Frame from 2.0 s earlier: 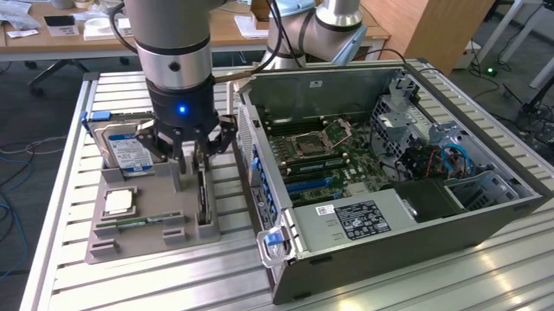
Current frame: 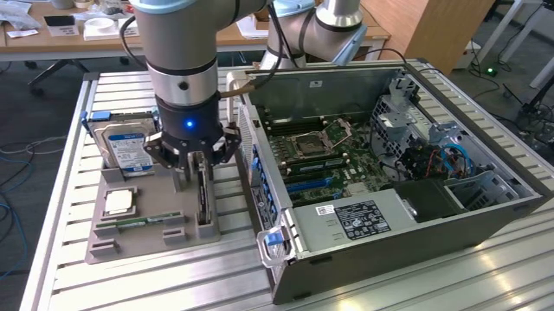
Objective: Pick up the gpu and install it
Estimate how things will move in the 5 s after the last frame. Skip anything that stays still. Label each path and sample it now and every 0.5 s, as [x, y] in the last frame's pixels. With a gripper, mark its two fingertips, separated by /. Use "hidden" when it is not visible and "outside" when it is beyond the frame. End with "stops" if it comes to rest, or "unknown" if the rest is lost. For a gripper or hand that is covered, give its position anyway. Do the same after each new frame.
gripper: [209, 177]/[189, 179] [211, 178]/[191, 180] [211, 181]/[191, 183] [211, 184]/[192, 186] stops

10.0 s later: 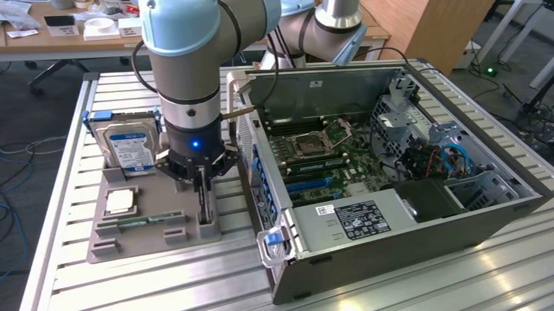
graphics card: [203, 193] [203, 191] [203, 189] [203, 186] [201, 182] [201, 178] [200, 173] [199, 167] [198, 160] [197, 153] [196, 147]
gripper: [207, 188]/[197, 189] [206, 186]/[197, 187] [206, 184]/[197, 185] [206, 181]/[196, 182] [206, 178]/[196, 179] [205, 173]/[195, 174] [204, 168]/[194, 169] [204, 163]/[193, 164] [203, 157]/[192, 158] [202, 150]/[191, 151] [202, 144]/[190, 145]

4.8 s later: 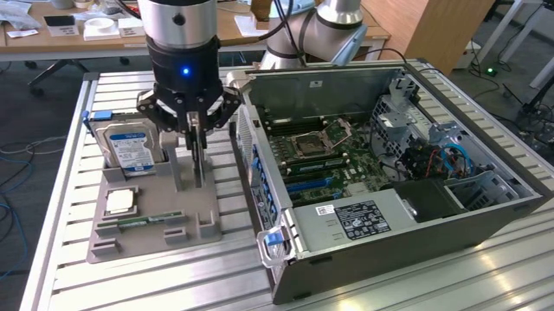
graphics card: [197, 149] [195, 143] [195, 137] [194, 132] [193, 127] [193, 122] [192, 117] [192, 114] [193, 112] [196, 112] [198, 111]
gripper: [202, 146]/[191, 147] [201, 140]/[190, 141] [201, 135]/[189, 136] [200, 129]/[188, 130] [200, 125]/[188, 125] [199, 120]/[187, 121] [199, 117]/[187, 117] [198, 113]/[186, 113] stops

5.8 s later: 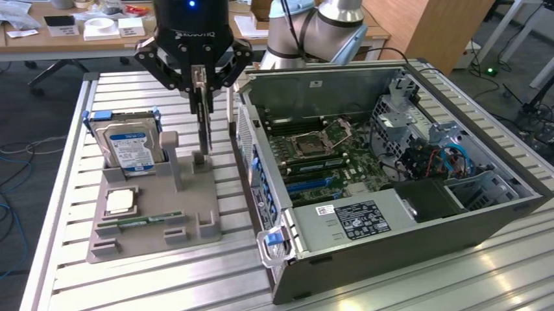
graphics card: [203, 111] [207, 110] [212, 110] [217, 109] [222, 109] [227, 108] [233, 107] [239, 107] [245, 106] [250, 106] [256, 106]
gripper: [207, 110]/[195, 111] [212, 110]/[200, 110] [216, 109]/[204, 110] [220, 109]/[209, 109] [226, 108]/[214, 109] [231, 108]/[219, 108] [236, 107]/[224, 107] [241, 106]/[230, 107] [247, 106]/[236, 106] [252, 105]/[241, 106] [258, 104]/[247, 105]

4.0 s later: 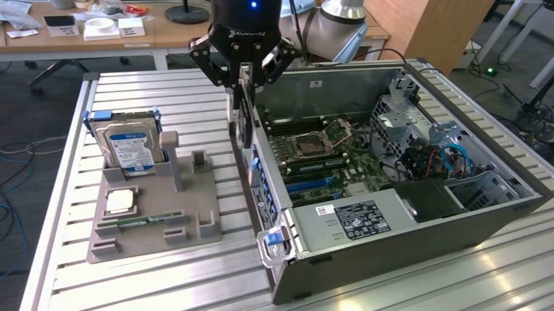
graphics card: [245, 106] [250, 106] [256, 106] [262, 105] [268, 105] [274, 105] [280, 105] [285, 104] [291, 103] [298, 103] [305, 102]
gripper: [247, 106]/[236, 106] [252, 105]/[241, 106] [258, 104]/[247, 105] [263, 104]/[252, 104] [269, 103]/[258, 104] [274, 103]/[263, 103] [280, 102]/[269, 103] [285, 101]/[275, 102] [291, 101]/[280, 101] [297, 100]/[287, 101] [303, 99]/[293, 100]

